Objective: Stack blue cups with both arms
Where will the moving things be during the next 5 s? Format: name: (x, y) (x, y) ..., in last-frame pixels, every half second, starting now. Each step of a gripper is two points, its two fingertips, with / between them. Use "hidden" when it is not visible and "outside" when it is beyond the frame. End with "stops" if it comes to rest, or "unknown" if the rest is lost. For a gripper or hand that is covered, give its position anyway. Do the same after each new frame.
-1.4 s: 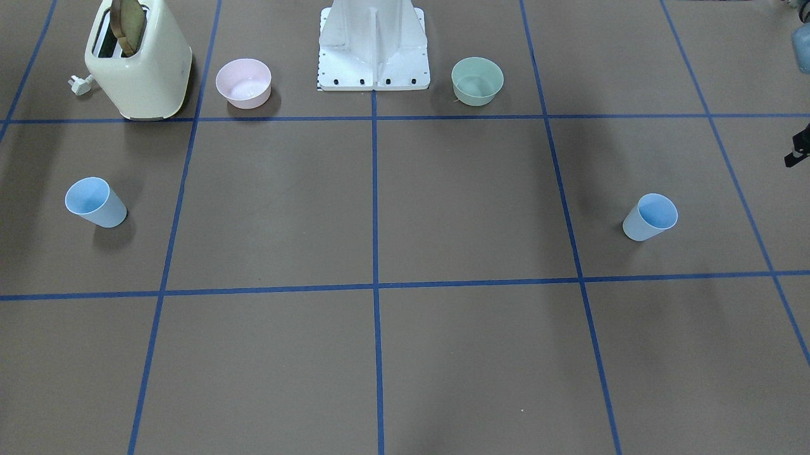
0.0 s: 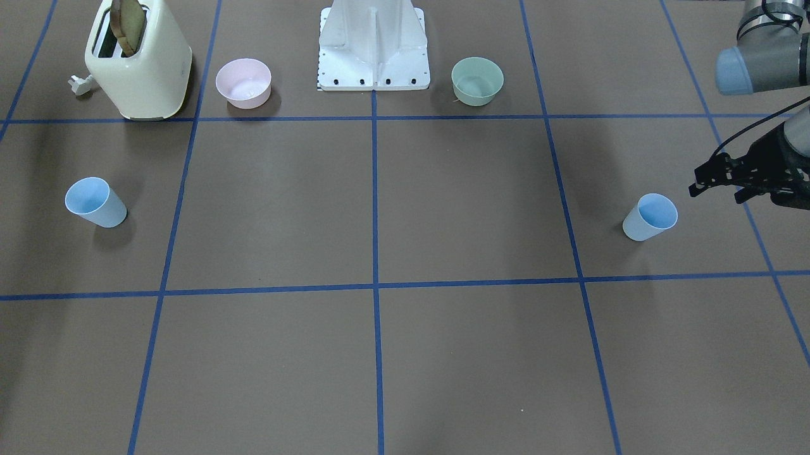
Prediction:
light blue cup: (651, 217) (651, 217) (651, 217) (649, 217) (644, 215) (640, 214) (604, 209) (545, 200) (491, 191) (450, 182) (410, 173)
robot's left gripper: (735, 200)/(692, 193) (708, 201)/(667, 195) (700, 204)/(661, 197) (688, 210)/(659, 205) (681, 215)/(654, 211) (669, 216)/(646, 212) (649, 212)/(647, 212) (591, 203)/(590, 203) (505, 184)/(504, 185) (462, 173)/(460, 174) (428, 165)/(427, 165)
robot's right gripper: outside (2, 177)/outside (48, 179)/outside (63, 177)/(15, 194) (70, 178)/(22, 195) (72, 178)/(23, 195) (71, 179)/(24, 196) (68, 192)/(23, 209) (70, 193)/(29, 210) (78, 193)/(37, 211) (85, 204)/(44, 221)

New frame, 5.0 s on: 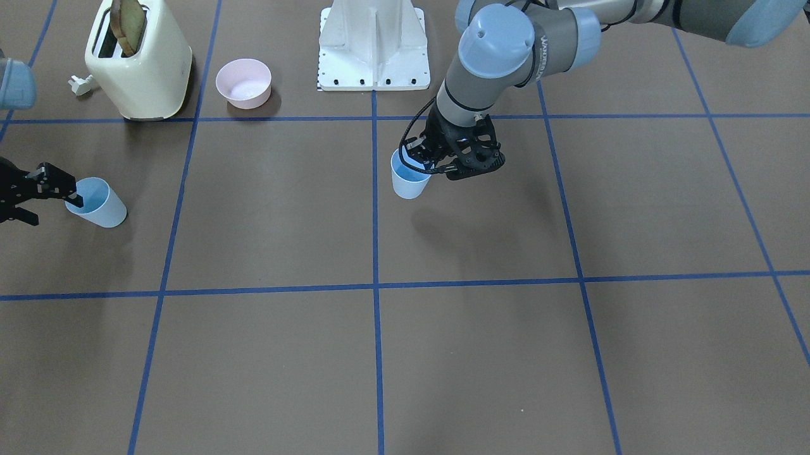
light blue cup: (410, 173) (397, 175) (384, 177) (373, 178) (373, 180) (371, 183) (369, 187) (369, 193) (369, 199) stops
light blue cup: (96, 202) (96, 202) (96, 202) (96, 202) (98, 203) (102, 203) (110, 201) (130, 198) (155, 193) (189, 185) (233, 179)
robot's left gripper: (428, 165)/(427, 165) (410, 165)/(409, 165) (393, 169)/(392, 170) (392, 172)/(391, 172) (391, 174)/(390, 174) (389, 174)/(388, 175) (387, 179)/(386, 179) (386, 189)/(385, 189) (387, 193)/(386, 193) (404, 195)/(382, 197) (455, 199)/(410, 201)
robot's right gripper: (85, 204)/(44, 221) (87, 206)/(47, 222) (88, 205)/(50, 220) (92, 201)/(57, 215) (91, 205)/(72, 213) (85, 210)/(83, 211) (91, 209)/(89, 209) (109, 206)/(108, 207) (133, 200)/(131, 201) (160, 195)/(158, 195) (223, 178)/(221, 179)

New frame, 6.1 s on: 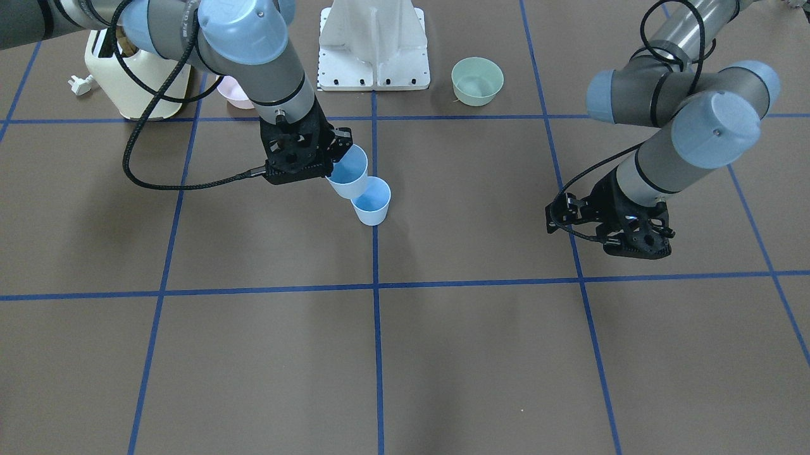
light blue cup: (347, 171) (358, 166) (363, 171) (368, 177) (369, 185) (369, 193) stops
robot's left gripper: (595, 233)/(549, 228) (599, 234)/(553, 229) (599, 235)/(554, 229) (599, 235)/(553, 229) (599, 235)/(553, 230) (599, 235)/(553, 230) (602, 236)/(556, 231) (651, 246)/(601, 236) (733, 248)/(681, 233) outside/(803, 216) outside
robot's right gripper: (329, 175)/(328, 175) (341, 169)/(339, 170) (349, 177)/(348, 177) (352, 181)/(351, 182) (351, 182)/(350, 182) (362, 179)/(336, 185) (367, 176)/(319, 186) (276, 212)/(221, 216) (136, 251)/(78, 246) outside outside

